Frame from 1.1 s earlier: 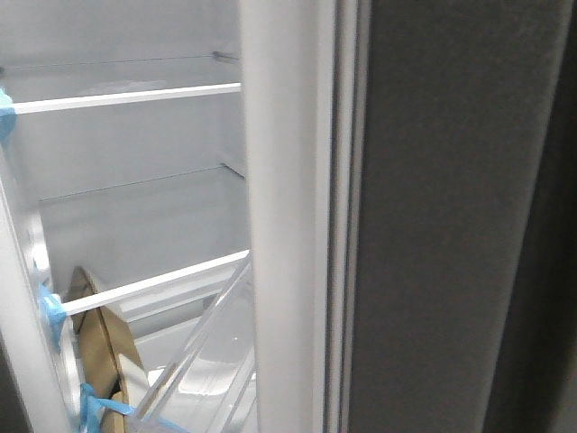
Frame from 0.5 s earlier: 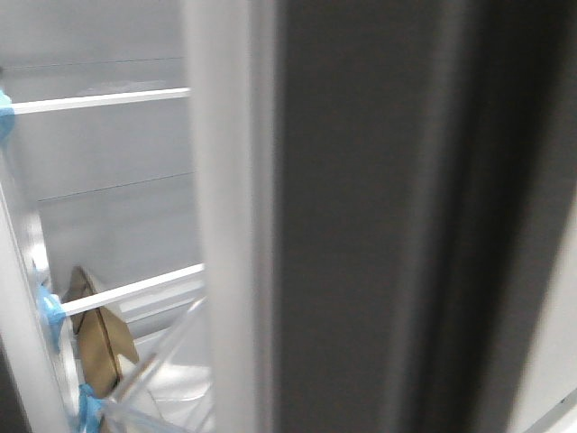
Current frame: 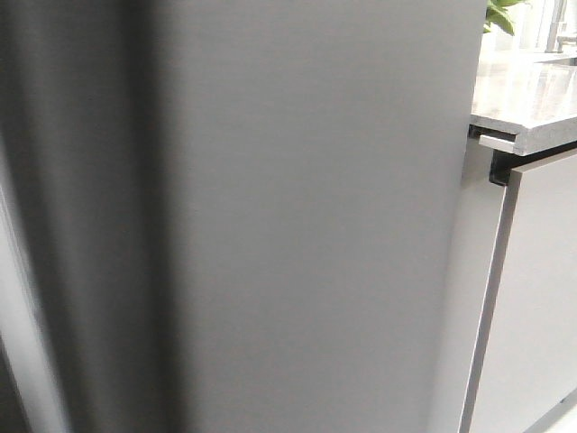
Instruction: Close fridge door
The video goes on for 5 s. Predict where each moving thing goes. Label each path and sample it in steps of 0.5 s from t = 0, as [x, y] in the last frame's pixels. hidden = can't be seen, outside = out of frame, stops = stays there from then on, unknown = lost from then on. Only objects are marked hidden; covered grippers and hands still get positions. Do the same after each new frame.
dark gray fridge door: [245, 211] [230, 211] [218, 212] stops

